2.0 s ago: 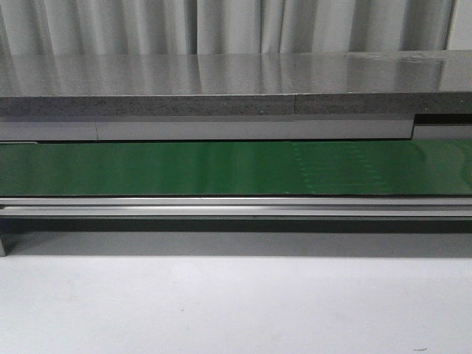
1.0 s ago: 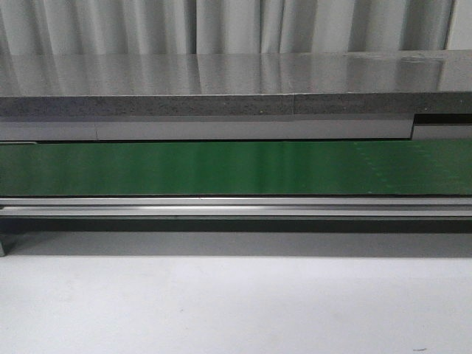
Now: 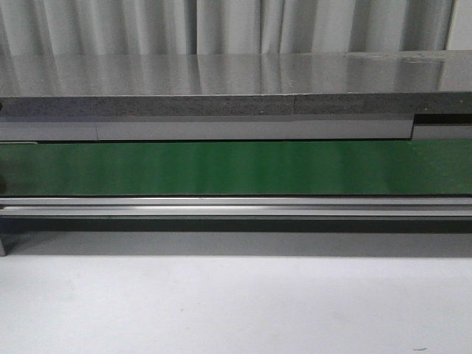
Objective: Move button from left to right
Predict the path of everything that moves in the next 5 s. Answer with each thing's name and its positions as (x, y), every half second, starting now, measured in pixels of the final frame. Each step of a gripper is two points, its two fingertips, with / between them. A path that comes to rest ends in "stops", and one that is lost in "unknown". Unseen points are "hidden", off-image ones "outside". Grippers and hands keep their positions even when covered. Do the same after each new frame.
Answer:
black push button with yellow cap: hidden (6, 154) (30, 158) (55, 161) (90, 161) (126, 161) (163, 161) (200, 161) (237, 161) (273, 161) (310, 160)

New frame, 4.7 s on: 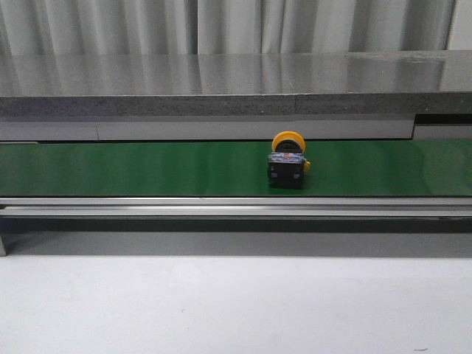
black push button with yellow cap: (288, 161) (325, 160) (364, 160) (390, 160) (434, 80) hidden hidden hidden hidden hidden hidden
robot's right gripper: outside (434, 107)/outside (356, 128)/(402, 131) (362, 170)/(395, 169) (374, 93)/(406, 92) outside outside outside outside outside outside

